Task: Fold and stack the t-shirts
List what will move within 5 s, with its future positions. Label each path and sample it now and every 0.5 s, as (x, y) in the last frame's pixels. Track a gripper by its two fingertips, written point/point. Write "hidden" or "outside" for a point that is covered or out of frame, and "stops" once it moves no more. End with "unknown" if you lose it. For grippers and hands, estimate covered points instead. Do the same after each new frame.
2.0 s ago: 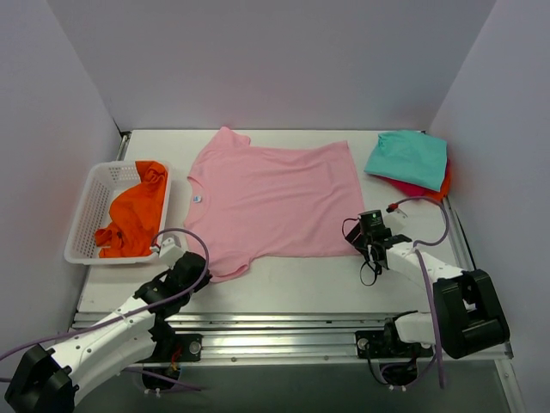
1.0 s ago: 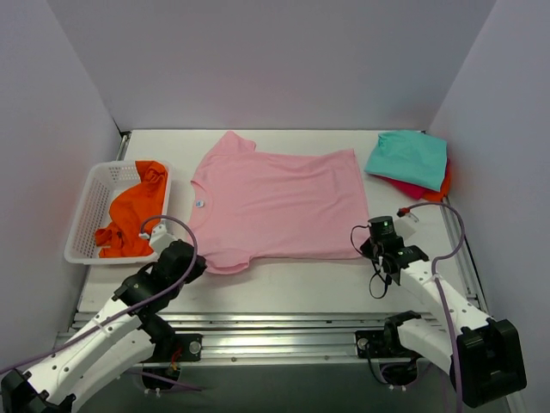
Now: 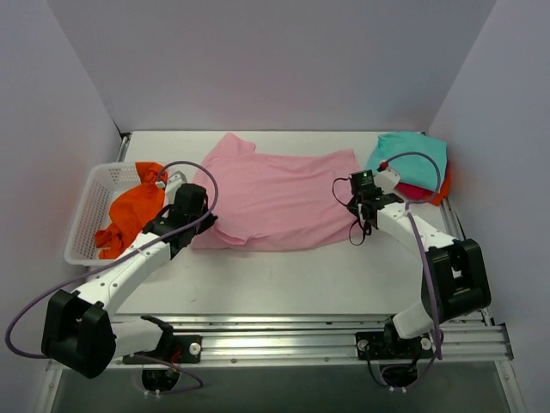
pink t-shirt: (277, 195) (278, 193) (278, 193) (279, 193) (281, 193) (283, 196) (286, 206) stops
robot's left gripper: (210, 215)/(210, 215) (209, 187)/(228, 172) (196, 178)/(217, 164) (203, 222)/(226, 208) (206, 227)/(226, 212) (197, 236)/(217, 218) (190, 221)/(212, 202) (210, 119)/(232, 113) (219, 143)/(236, 138) (224, 145)/(240, 139) (232, 149)/(242, 145)
robot's right gripper: (356, 206)/(356, 206) (341, 178)/(361, 193) (360, 169)/(381, 187) (353, 198)/(353, 198) (353, 206)/(353, 206) (360, 217)/(360, 217) (368, 202)/(371, 206) (344, 165)/(361, 175) (343, 167)/(359, 176) (345, 167)/(360, 175) (352, 171)/(366, 179)

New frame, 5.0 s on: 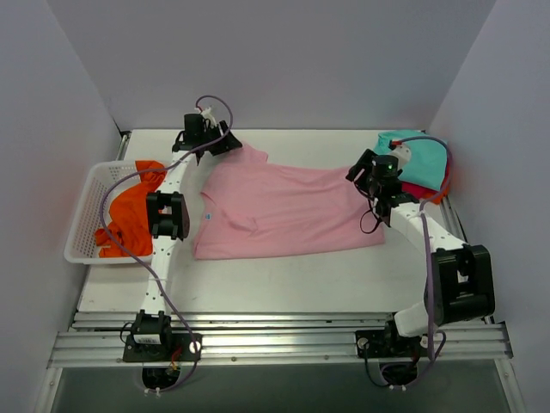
robot's left gripper: (232, 148)/(243, 144) (237, 153)/(237, 153) (230, 155)/(230, 155) (222, 156)/(222, 156) (222, 156)/(222, 156) (222, 156)/(222, 156) (225, 156)/(225, 156) (224, 136)/(224, 136) (227, 162)/(227, 162) (211, 193)/(218, 193) (190, 192)/(216, 187)
robot's right gripper: (352, 170)/(366, 179) (343, 159)/(358, 168) (338, 141)/(352, 148) (350, 148)/(363, 156) (346, 149)/(360, 157) (342, 153)/(344, 155) (346, 156)/(346, 156) (355, 136)/(355, 136) (359, 151)/(359, 151) (370, 171)/(375, 175) (370, 170)/(389, 188)

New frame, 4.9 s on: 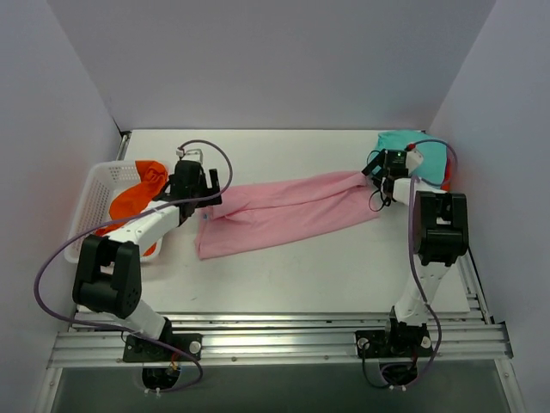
robot's left gripper: (191, 198)/(218, 195) (207, 196)/(228, 189) (215, 198)/(233, 191) (218, 201)/(230, 196) (226, 201)/(227, 201) (239, 191)/(241, 192) (216, 214)/(238, 224) (201, 205)/(231, 208) (225, 206)/(250, 207) (224, 217)/(248, 215) (227, 225)/(242, 223)
robot's right gripper: (368, 172)/(386, 189) (377, 158)/(397, 176) (376, 161)/(396, 180) (376, 163)/(395, 182) (376, 165)/(395, 183) (375, 167)/(394, 185) stops

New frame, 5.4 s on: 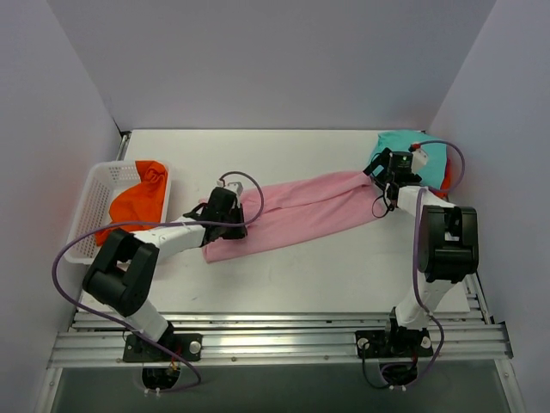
pink t-shirt: (290, 215) (290, 215) (290, 215) (290, 215) (290, 215) (290, 215) (290, 217) (290, 217) (292, 210) (291, 195) (277, 180)
robot's left gripper: (243, 233)/(247, 233) (233, 231)/(255, 231) (213, 225)/(237, 221) (218, 224)/(240, 221) (227, 226)/(233, 225) (242, 230)/(242, 230) (259, 237)/(260, 238) (233, 233)/(260, 243) (220, 222)/(228, 221) (231, 184)/(232, 184) (218, 149)/(237, 140)
robot's right gripper: (370, 169)/(389, 187) (370, 170)/(389, 187) (369, 172)/(387, 189) (368, 173)/(387, 190) (368, 174)/(387, 191) (368, 175)/(386, 192) (367, 175)/(386, 192) (367, 177)/(386, 194) (365, 177)/(383, 194) (363, 176)/(381, 193) (319, 154)/(343, 164)

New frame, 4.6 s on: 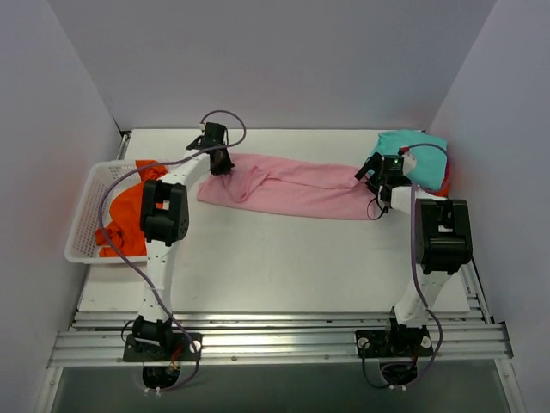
pink t-shirt: (288, 187) (273, 177) (272, 177) (275, 181) (283, 180) (279, 182) (277, 183) (256, 189) (251, 196) (260, 219) (266, 232)
robot's left gripper: (228, 172)/(228, 172) (216, 152)/(236, 143) (212, 122)/(237, 115) (235, 184)/(256, 175) (234, 175)/(254, 166) (231, 173)/(250, 165) (229, 171)/(247, 163) (230, 160)/(248, 152) (240, 160)/(258, 154) (251, 166)/(269, 161) (215, 164)/(239, 159)
robot's right gripper: (358, 174)/(377, 190) (317, 153)/(341, 162) (347, 166)/(347, 166) (340, 187)/(340, 187) (292, 222)/(292, 222) (331, 158)/(331, 158) (334, 194)/(334, 194) (270, 226)/(270, 226) (262, 240)/(262, 240) (274, 280)/(274, 280) (280, 279)/(309, 280)

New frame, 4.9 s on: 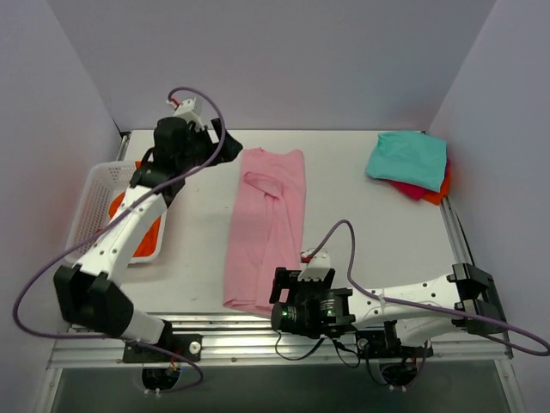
pink t-shirt: (266, 232) (266, 232) (266, 232) (266, 232) (266, 234) (270, 251) (270, 229) (265, 212) stops
robot's left gripper: (218, 151)/(242, 146) (208, 254)/(233, 247) (212, 288)/(236, 282) (221, 298)/(242, 294) (239, 299)/(239, 299) (247, 313)/(248, 313) (241, 278)/(241, 278) (225, 233)/(225, 233) (239, 214)/(239, 214) (226, 206)/(248, 196) (219, 166)/(240, 155)
robot's right gripper: (275, 281)/(305, 282) (289, 291)/(315, 291) (270, 300)/(293, 300) (277, 300)/(291, 300) (291, 302)/(291, 302) (298, 320)/(298, 320) (310, 265)/(310, 265) (295, 223)/(295, 223) (297, 208)/(297, 208) (283, 198)/(309, 204) (290, 166)/(317, 174)

